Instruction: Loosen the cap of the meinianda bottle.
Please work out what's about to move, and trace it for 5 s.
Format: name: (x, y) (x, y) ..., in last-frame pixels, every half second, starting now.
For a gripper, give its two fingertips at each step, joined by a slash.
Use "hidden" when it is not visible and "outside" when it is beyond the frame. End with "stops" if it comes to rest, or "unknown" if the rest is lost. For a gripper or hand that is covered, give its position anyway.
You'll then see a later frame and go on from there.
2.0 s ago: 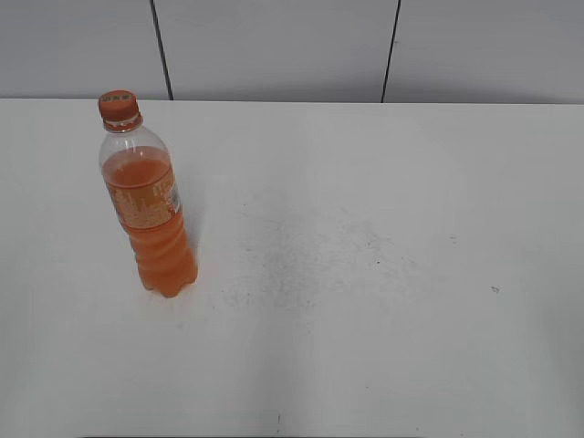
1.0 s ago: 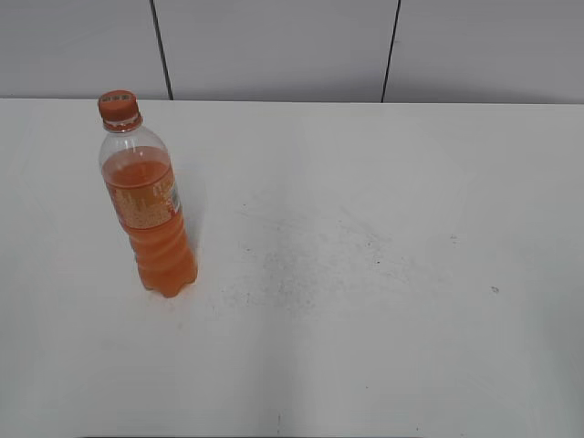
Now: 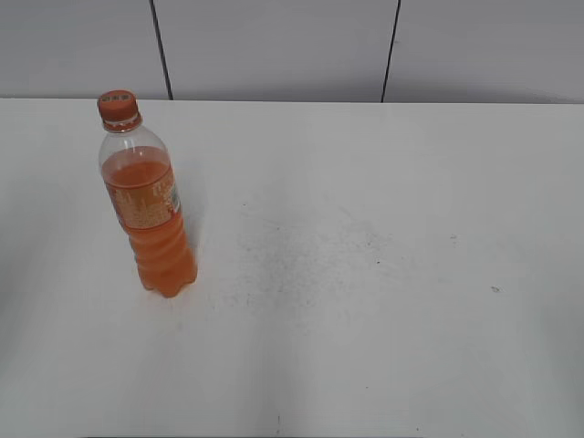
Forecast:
orange soda bottle: (149, 203) (149, 203) (149, 203) (149, 203) (149, 203) (148, 202) (148, 202) (148, 202) (155, 195) (202, 165) (286, 146)
orange bottle cap: (118, 105) (118, 105) (118, 105) (118, 105) (118, 105) (117, 104) (117, 104) (117, 103) (128, 94) (180, 62) (285, 50)
left gripper: outside outside outside outside (144, 250)/(108, 196) (156, 248)/(131, 196) (168, 246)/(155, 195) (179, 245)/(178, 194) (188, 237)/(184, 188) (236, 212)/(228, 166) (317, 191)/(307, 150)

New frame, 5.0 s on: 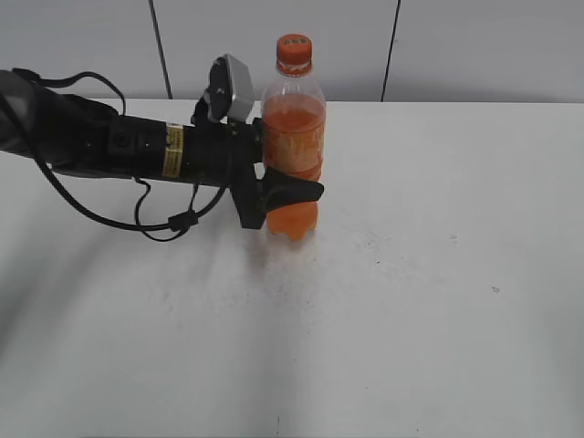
orange soda bottle: (293, 144) (302, 161) (303, 163) (303, 164) (303, 164) (303, 164) (304, 165) (304, 165) (305, 167) (306, 171) (307, 174)
orange bottle cap: (294, 49) (306, 71) (305, 74) (306, 75) (306, 75) (306, 75) (306, 75) (306, 75) (306, 78) (309, 82) (311, 85)
left gripper: (323, 190)/(313, 149) (331, 202)/(322, 160) (332, 204)/(323, 162) (332, 205)/(323, 163) (332, 205)/(323, 163) (332, 206)/(323, 164) (333, 206)/(324, 164) (333, 206)/(324, 164) (334, 209)/(325, 167) (335, 214)/(326, 171) (335, 217)/(327, 174)
right gripper: outside outside outside outside outside outside outside (573, 84)/(582, 99) (510, 64)/(553, 79) (389, 33)/(446, 52) (309, 48)/(367, 63)

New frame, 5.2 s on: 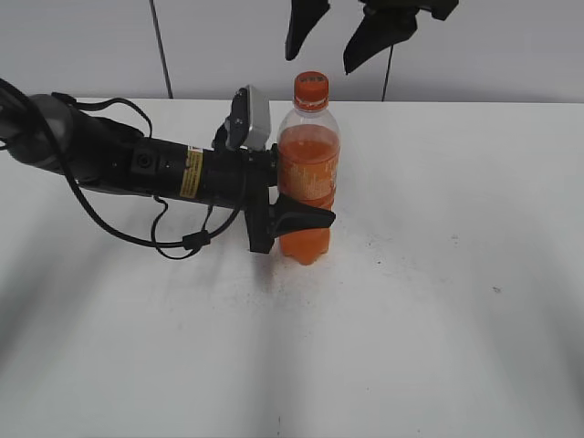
orange bottle cap: (311, 86) (311, 86) (312, 86) (312, 86) (312, 86) (311, 86) (311, 86) (311, 86) (310, 85) (311, 85) (315, 70)
right gripper: (289, 59)/(348, 72) (286, 85)/(342, 93) (288, 89)/(337, 95) (291, 93)/(331, 97) (293, 97)/(328, 92) (296, 101)/(325, 85) (301, 106)/(320, 81) (306, 109)/(315, 80) (309, 109)/(311, 79) (311, 110)/(311, 79) (314, 97)/(316, 64)

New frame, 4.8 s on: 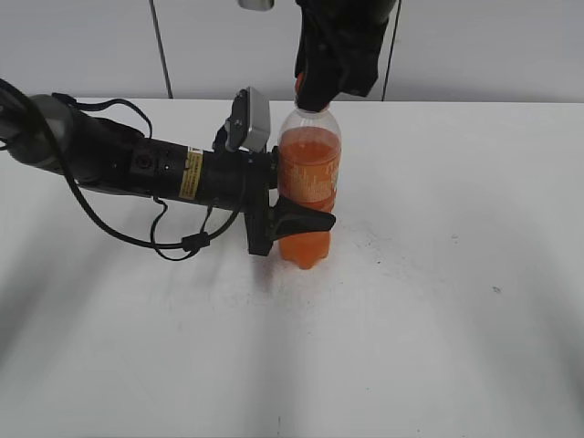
orange bottle cap: (312, 86) (323, 47) (403, 35) (501, 119) (536, 211) (523, 243) (518, 249) (513, 256) stops
left gripper: (335, 221)/(328, 177) (335, 222)/(328, 178) (335, 222)/(328, 178) (335, 222)/(328, 178) (335, 222)/(328, 178) (335, 222)/(328, 178) (335, 222)/(328, 178) (335, 223)/(328, 179) (339, 216)/(331, 173) (345, 205)/(333, 159) (349, 183)/(331, 130)
right gripper: (312, 111)/(312, 79) (320, 75)/(325, 42) (388, 54)/(414, 31) (483, 131)/(516, 119) (518, 218)/(551, 215) (507, 244)/(543, 243) (504, 238)/(546, 239) (500, 232)/(549, 235) (499, 188)/(550, 189) (503, 167)/(552, 168) (509, 145)/(558, 147)

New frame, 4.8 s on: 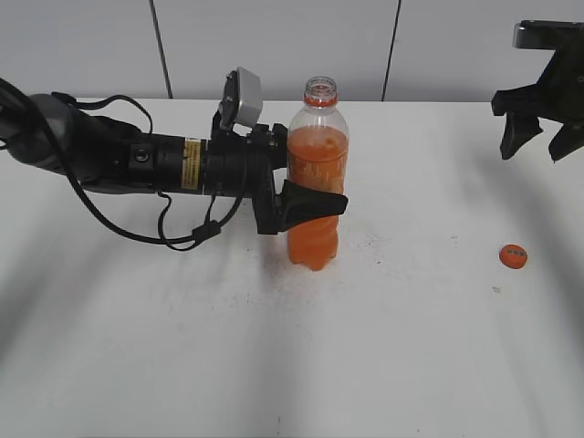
left gripper: (347, 203)/(333, 153) (352, 162)/(328, 105) (358, 74)/(330, 32) outside (102, 60)/(118, 42) (103, 82)/(115, 57) (67, 126)/(75, 82) (26, 153)/(33, 97) outside outside outside
right gripper: (506, 159)/(554, 161) (513, 131)/(563, 132) (524, 97)/(576, 101) (535, 62)/(582, 67) (537, 44)/(582, 50) (536, 42)/(582, 48) (557, 91)/(582, 97) (580, 148)/(582, 153) outside outside outside

